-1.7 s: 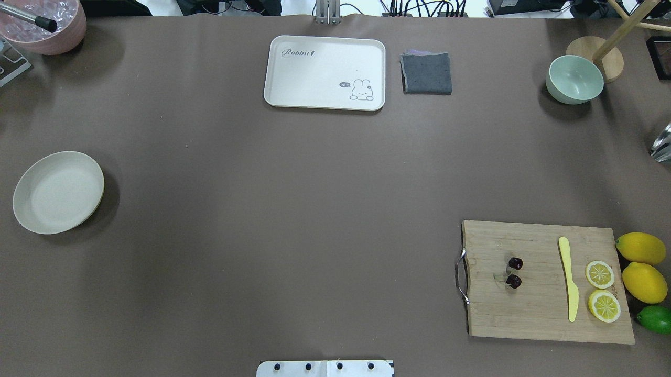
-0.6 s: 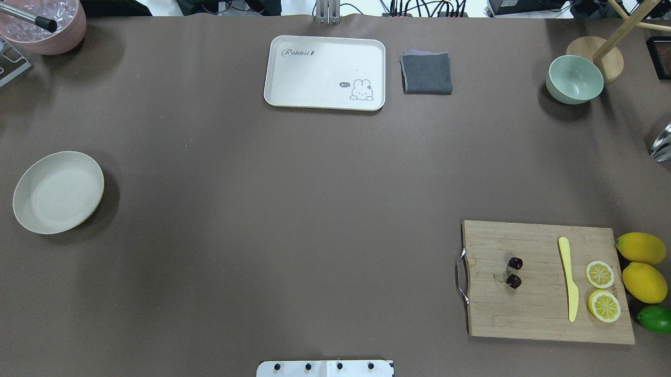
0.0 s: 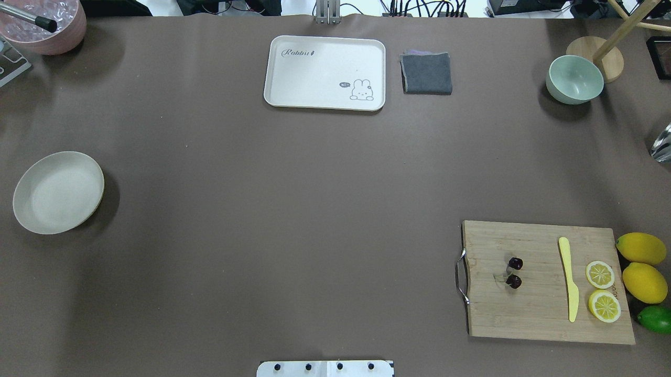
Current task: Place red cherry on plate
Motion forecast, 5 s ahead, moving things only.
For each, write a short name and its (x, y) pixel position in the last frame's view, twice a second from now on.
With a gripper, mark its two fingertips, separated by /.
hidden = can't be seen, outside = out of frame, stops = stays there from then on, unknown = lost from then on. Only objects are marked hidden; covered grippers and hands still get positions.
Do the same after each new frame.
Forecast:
round white plate: (59, 193) (59, 193) (59, 193) (59, 193) (59, 193) (59, 193) (59, 192) (59, 186) (73, 183) (124, 172) (175, 160)
robot's left gripper: outside outside outside/(1, 177) outside/(10, 182) outside/(16, 185) outside/(26, 186) (4, 186)/(30, 187) (21, 186)/(24, 186) (28, 184)/(31, 184) (55, 156)/(57, 156) (116, 148)/(117, 148)

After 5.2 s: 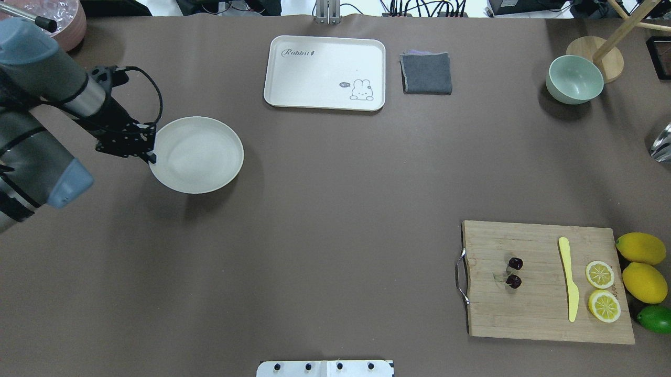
round white plate: (196, 155) (237, 169) (277, 184) (305, 193) (332, 196) stops
robot's left gripper: (150, 160)/(152, 159) (217, 195)/(219, 194) (245, 200)/(247, 200) (269, 211)/(271, 210) (292, 213)/(294, 212) (278, 210)/(300, 200) (205, 176)/(239, 162) (110, 128)/(148, 123) (14, 117)/(52, 125) outside outside
robot's right gripper: outside outside outside outside outside outside outside outside outside outside (616, 151)/(659, 156)

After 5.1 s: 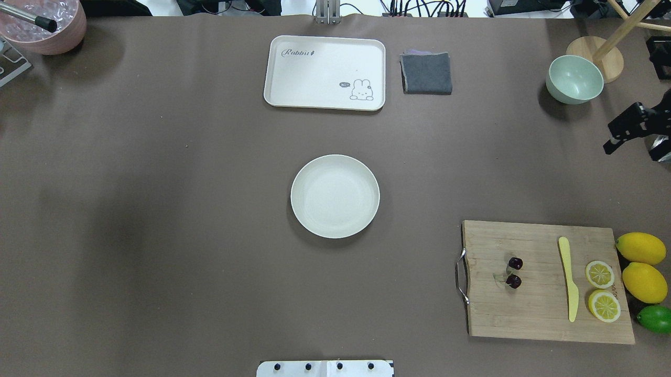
pair of dark red cherries: (514, 272) (514, 272) (514, 272) (514, 272) (514, 272) (514, 272) (514, 272) (512, 272) (499, 265) (472, 230) (428, 206)
robot's left gripper: outside outside outside outside/(1, 140) outside/(3, 142) stops
robot's right gripper: (608, 153)/(650, 159) (551, 189)/(596, 195) (522, 226)/(566, 232) (509, 246)/(551, 252) (497, 258)/(539, 263) (497, 260)/(536, 265) (499, 261)/(531, 265) (505, 263)/(516, 264) (493, 254)/(502, 256) (468, 219)/(478, 221) (424, 181)/(434, 184)

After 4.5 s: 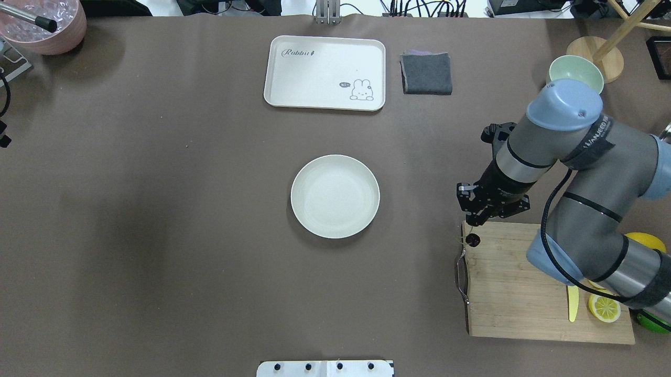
pair of dark red cherries: (473, 230) (429, 207) (385, 183) (357, 194) (345, 212) stops
robot's left gripper: outside/(4, 144) outside/(5, 145) outside/(5, 145) outside/(6, 144) outside/(6, 144) outside/(6, 144) outside/(6, 144) outside/(8, 146) outside/(8, 146) outside outside
robot's right gripper: (469, 220)/(479, 222) (425, 182)/(435, 185) (379, 162)/(389, 165) (351, 188)/(360, 191) (346, 202)/(356, 205) (342, 195)/(373, 206) (395, 167)/(435, 180) (478, 142)/(522, 149) (576, 141)/(621, 141) (660, 147)/outside outside

